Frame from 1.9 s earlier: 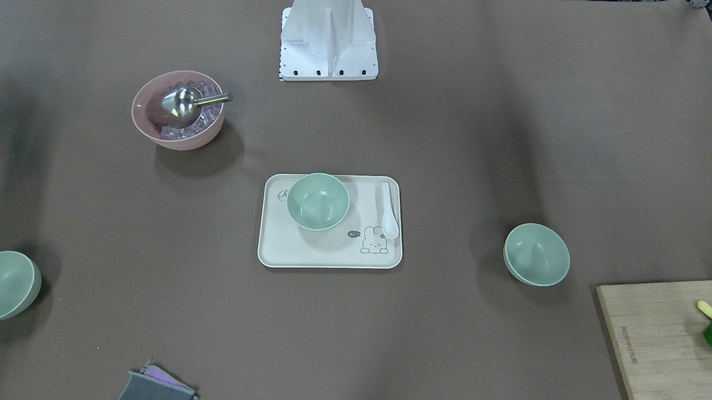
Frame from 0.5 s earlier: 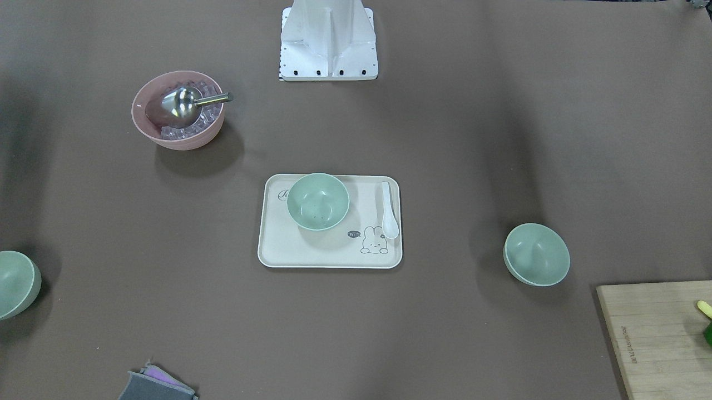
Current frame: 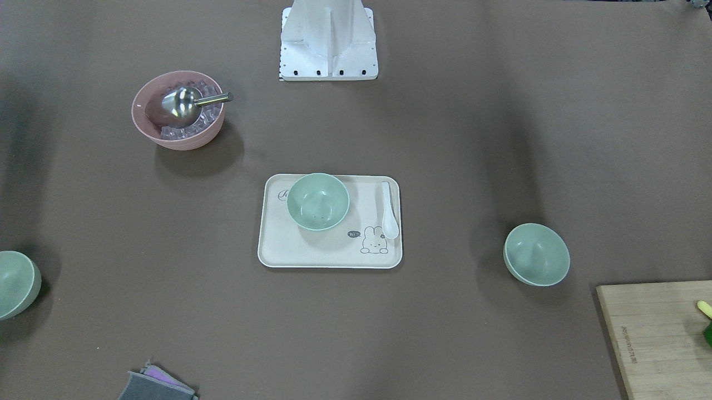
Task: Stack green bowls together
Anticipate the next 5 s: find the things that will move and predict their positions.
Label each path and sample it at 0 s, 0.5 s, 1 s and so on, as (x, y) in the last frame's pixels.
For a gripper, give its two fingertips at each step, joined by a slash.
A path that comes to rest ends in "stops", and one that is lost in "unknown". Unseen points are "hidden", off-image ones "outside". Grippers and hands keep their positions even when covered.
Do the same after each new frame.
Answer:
robot's left gripper: outside outside outside outside outside outside outside/(707, 199) (707, 213)/(666, 210) (664, 223)/(627, 220) (613, 240)/(578, 239) (581, 243)/(548, 242)

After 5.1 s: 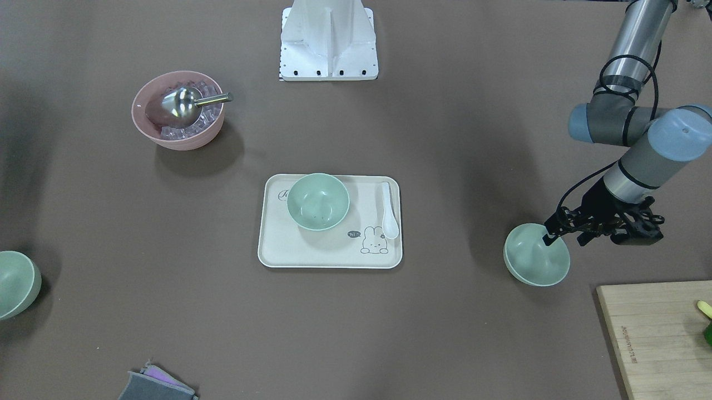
green bowl: (536, 254) (535, 249) (533, 243) (519, 243) (478, 237) (431, 227) (410, 217) (396, 207) (379, 198) (357, 191) (334, 185)
robot's left gripper: (578, 243)/(546, 243) (561, 244)/(547, 244) (557, 242)/(556, 242) (542, 240)/(540, 240) (490, 236)/(489, 237) (446, 223)/(445, 223) (415, 205)/(414, 205) (410, 201)/(409, 201) (411, 199)/(409, 199) (399, 187)/(397, 187) (362, 179)/(360, 179)

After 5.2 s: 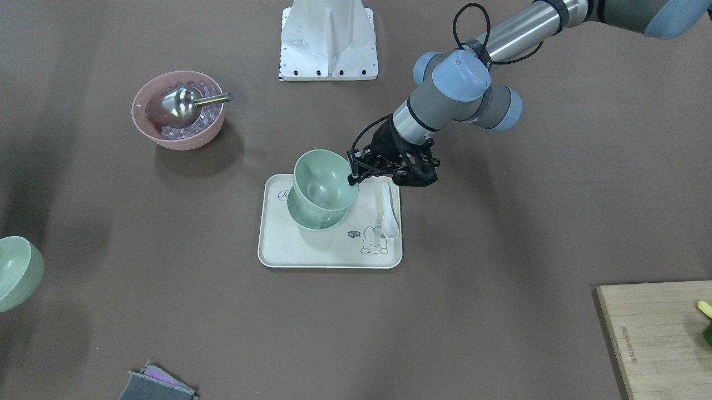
green bowl: (325, 182) (320, 191) (316, 199) stops
green bowl: (8, 274) (12, 274) (24, 272) (116, 246) (197, 218) (274, 192) (306, 185) (313, 191) stops
robot's left gripper: (353, 183)/(352, 183) (353, 189)/(348, 189) (357, 185)/(331, 183) (406, 191)/(372, 191) (464, 200)/(432, 200) (481, 203)/(449, 203) (484, 206)/(452, 207) (485, 206)/(453, 207) (486, 206)/(454, 206) (499, 210)/(467, 211) (606, 226)/(576, 229)
robot's right gripper: outside outside outside (79, 253)/(78, 254) (187, 231)/(186, 232) (248, 208)/(246, 209) (278, 201)/(276, 202) (282, 202)/(281, 204) (299, 196)/(278, 211) (298, 197)/(260, 221) (160, 250)/(114, 264)

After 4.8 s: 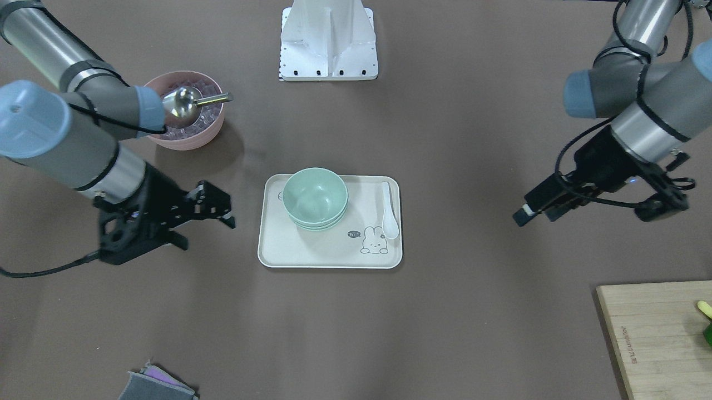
robot's left gripper: (548, 219)/(518, 222) outside/(678, 231) outside outside outside outside outside stops
robot's right gripper: (231, 226)/(188, 245) (50, 269)/outside outside outside outside outside outside outside stops

